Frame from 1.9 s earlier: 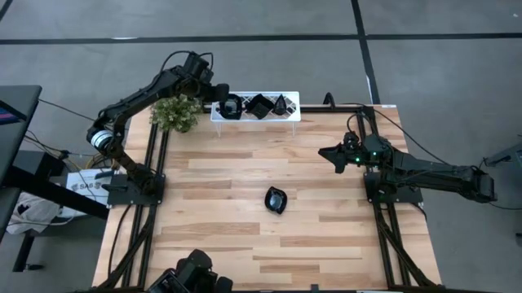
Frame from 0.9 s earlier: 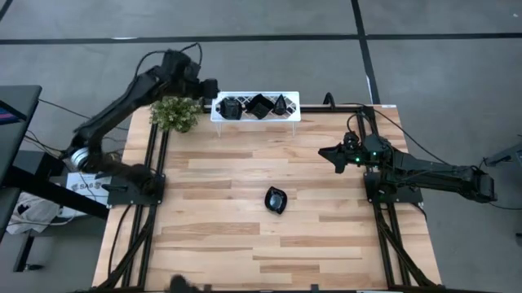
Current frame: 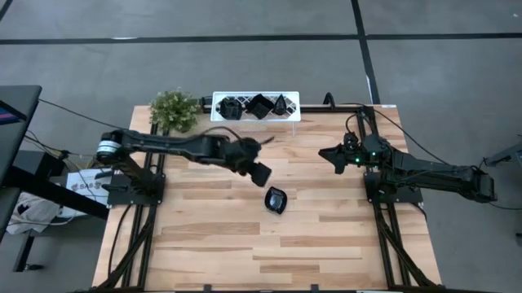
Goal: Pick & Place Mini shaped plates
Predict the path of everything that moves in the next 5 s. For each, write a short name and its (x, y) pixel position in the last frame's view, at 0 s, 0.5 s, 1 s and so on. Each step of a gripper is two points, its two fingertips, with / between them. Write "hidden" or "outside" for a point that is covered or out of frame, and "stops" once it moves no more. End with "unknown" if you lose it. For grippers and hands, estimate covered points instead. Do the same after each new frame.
black leaf-shaped mini plate: (276, 200) (276, 200) (276, 200) (276, 200) (276, 200) (276, 200) (276, 200) (275, 200) (271, 192) (258, 162) (243, 124)
left gripper: (259, 177)/(266, 173) (267, 192)/(274, 189) (269, 198)/(276, 194) (269, 200)/(277, 197) (269, 202)/(277, 198) (268, 202)/(277, 199) (268, 202)/(276, 199) (270, 201)/(274, 199) (266, 193)/(269, 191) (252, 163)/(255, 160) (237, 125)/(239, 122)

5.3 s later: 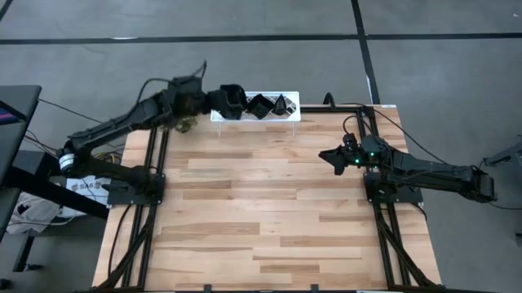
left gripper: (228, 99)/(229, 97) (225, 100)/(227, 98) (225, 103)/(227, 101) (224, 105)/(228, 102) (222, 106)/(228, 102) (219, 107)/(228, 102) (209, 105)/(215, 101) (213, 113)/(214, 110) (211, 139)/(211, 135) (201, 159)/(201, 153) (197, 167)/(198, 160)

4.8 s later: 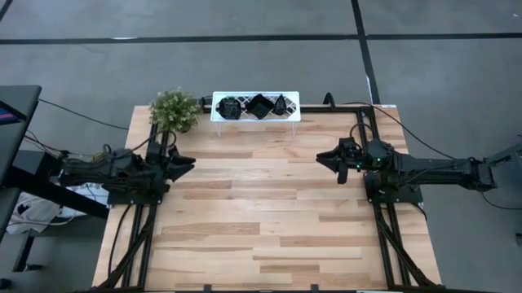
left gripper: (195, 166)/(196, 160) (201, 168)/(201, 161) (202, 170)/(203, 164) (203, 171)/(204, 164) (205, 172)/(205, 164) (205, 172)/(205, 164) (205, 172)/(205, 164) (205, 172)/(205, 164) (201, 168)/(201, 161) stops
right gripper: (316, 160)/(316, 155) (316, 160)/(316, 155) (327, 164)/(326, 159) (328, 166)/(328, 161) (325, 170)/(325, 165) (325, 174)/(324, 169) stops

